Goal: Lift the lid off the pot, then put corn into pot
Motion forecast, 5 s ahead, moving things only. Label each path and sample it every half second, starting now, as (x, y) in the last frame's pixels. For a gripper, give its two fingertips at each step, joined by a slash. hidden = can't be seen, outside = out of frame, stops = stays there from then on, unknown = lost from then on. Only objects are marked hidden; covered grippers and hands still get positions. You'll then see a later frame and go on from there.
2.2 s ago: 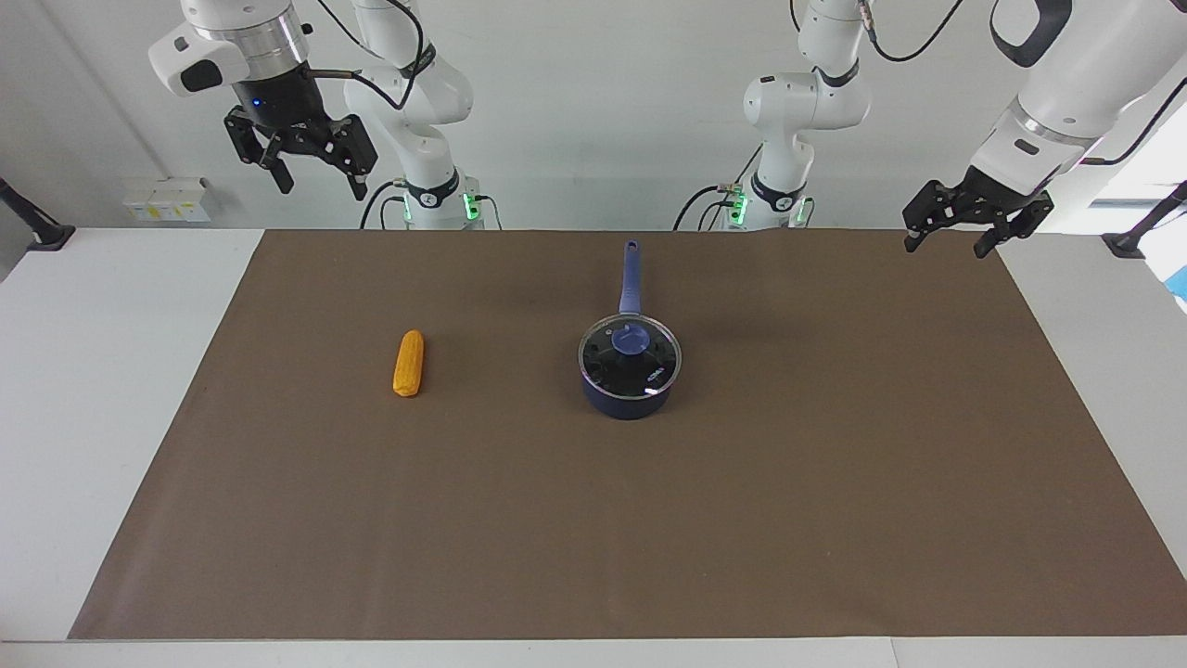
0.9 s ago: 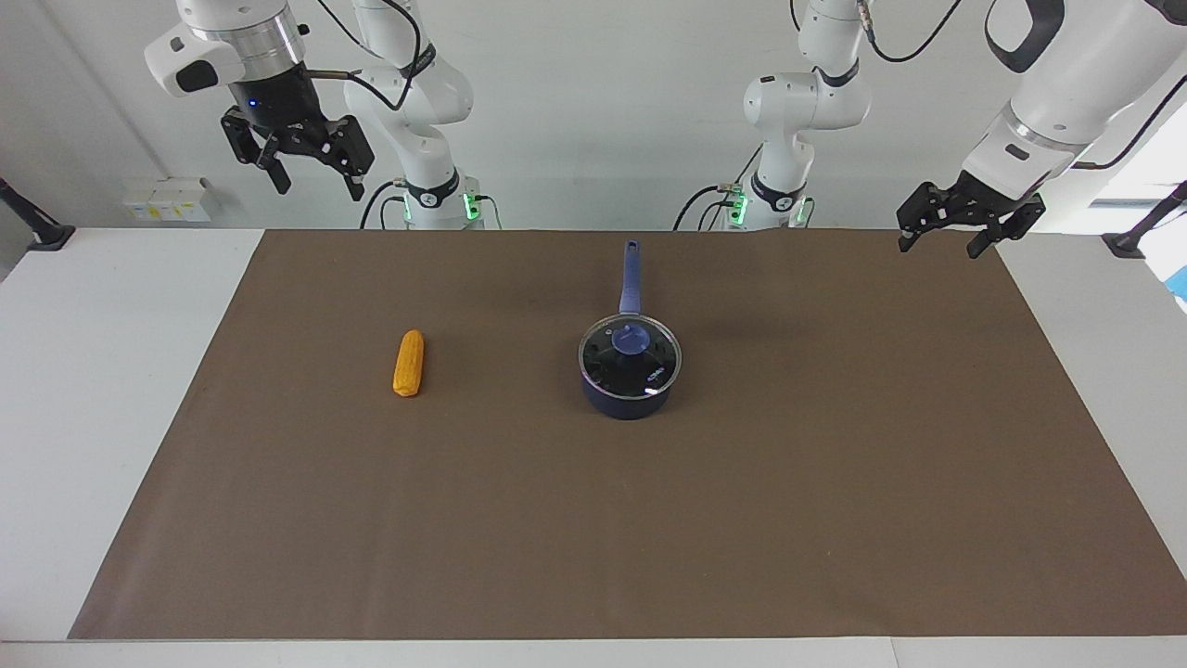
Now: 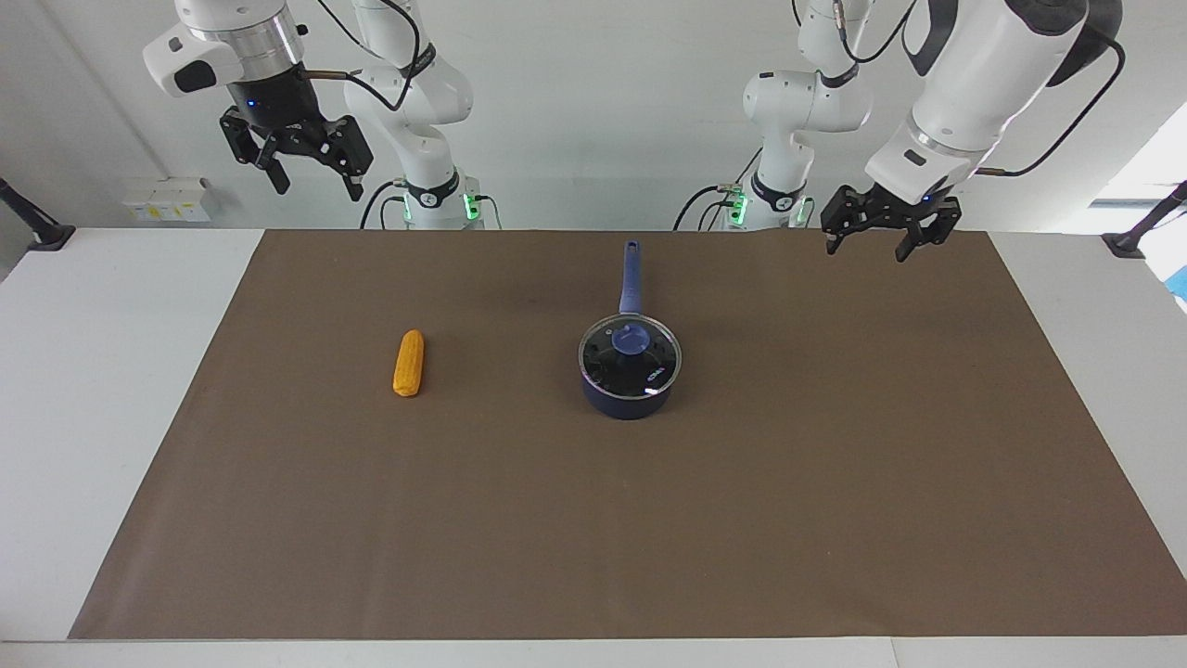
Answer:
glass lid with blue knob: (629, 353) (629, 353) (629, 353) (629, 353) (629, 353) (629, 353) (629, 353) (632, 354) (635, 354) (643, 349) (676, 337)
robot's left gripper: (835, 250)/(899, 256) (748, 248)/(811, 251) (688, 267)/(748, 268) (628, 314)/(684, 312) (614, 335)/(668, 332) (606, 340)/(659, 336) (609, 347)/(661, 342) (610, 347)/(661, 343) (615, 348)/(651, 345) (622, 340)/(659, 337) (655, 326)/(694, 322)
robot's right gripper: (286, 188)/(354, 196) (286, 188)/(354, 196) (285, 190)/(353, 197) (285, 194)/(352, 202) (286, 195)/(353, 203) (287, 198)/(354, 206) (287, 198)/(354, 206) (287, 198)/(354, 206) (287, 198)/(354, 206) (297, 247)/(362, 254) (318, 326)/(375, 334)

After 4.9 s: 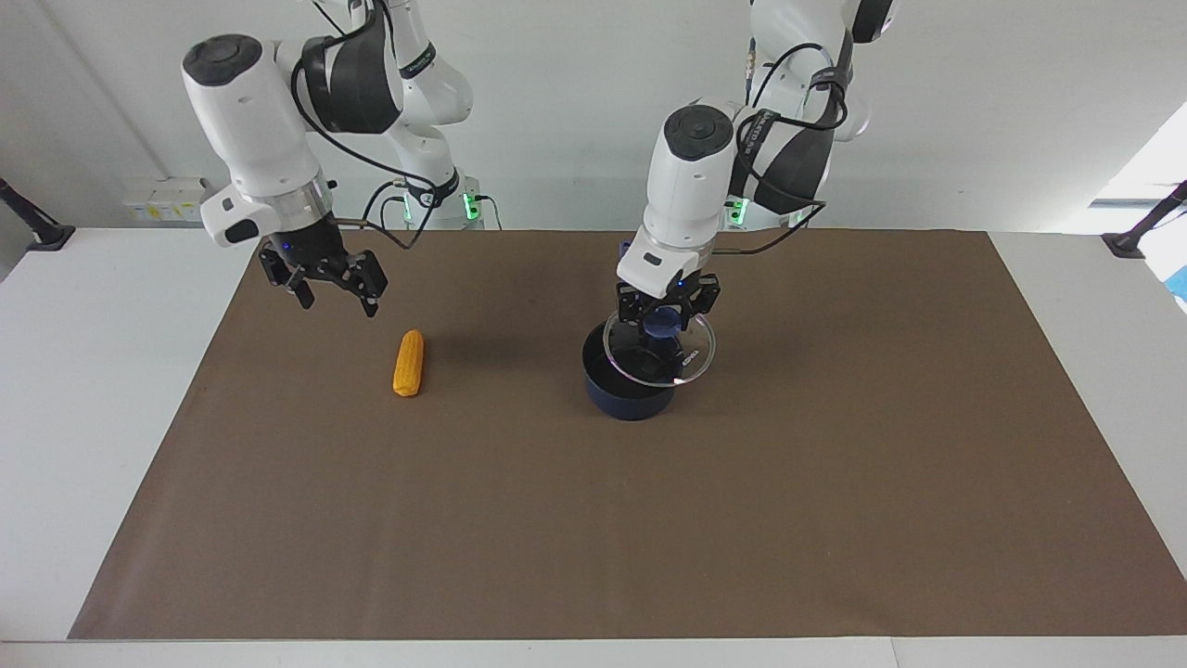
glass lid with blue knob: (658, 341) (723, 336) (796, 344) (872, 319) (901, 309) (908, 339) (899, 377) (890, 384) stops
yellow corn cob: (408, 362) (408, 362) (408, 362) (408, 363) (410, 365) (411, 368) (499, 335) (580, 324) (630, 349) (634, 357) (638, 361)
robot's left gripper: (640, 332)/(679, 328) (699, 322)/(740, 320) (781, 336)/(823, 336) (861, 305)/(905, 308) (897, 292)/(937, 297) (899, 328)/(937, 331) (890, 368)/(925, 371) (877, 371)/(927, 374) (891, 364)/(944, 365) (872, 357)/(927, 357) (861, 328)/(920, 331)
robot's right gripper: (311, 303)/(370, 311) (343, 357)/(395, 364) (367, 363)/(417, 368) (388, 366)/(425, 368) (401, 367)/(420, 368) (398, 369)/(417, 369) (490, 333)/(511, 332) (568, 325)/(590, 324) (623, 349)/(643, 348) stops

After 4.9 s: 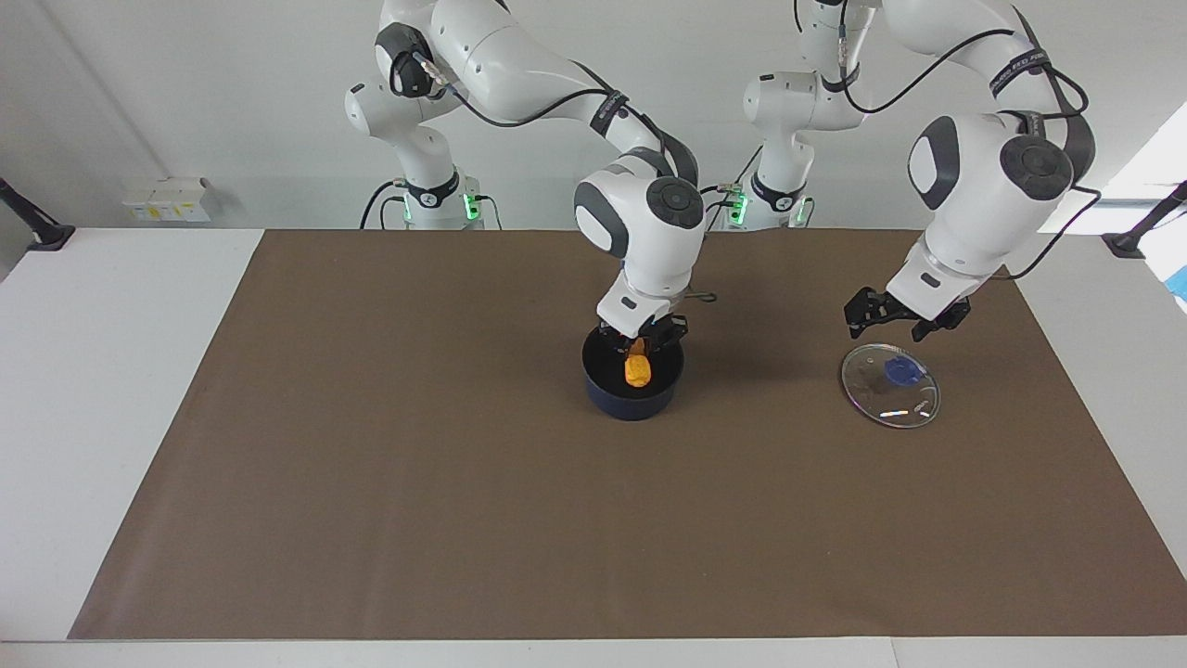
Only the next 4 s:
robot's left gripper: (857, 334)/(915, 336) (890, 302)/(952, 305) (901, 265)/(965, 268) (908, 249)/(973, 253) stops
robot's right gripper: (625, 358)/(644, 357) (624, 368)/(642, 367) (623, 369)/(641, 368) (621, 368)/(643, 368) (618, 364)/(651, 364) (534, 346)/(588, 352) (370, 311)/(433, 325) (300, 232)/(364, 245) (284, 223)/(352, 233)

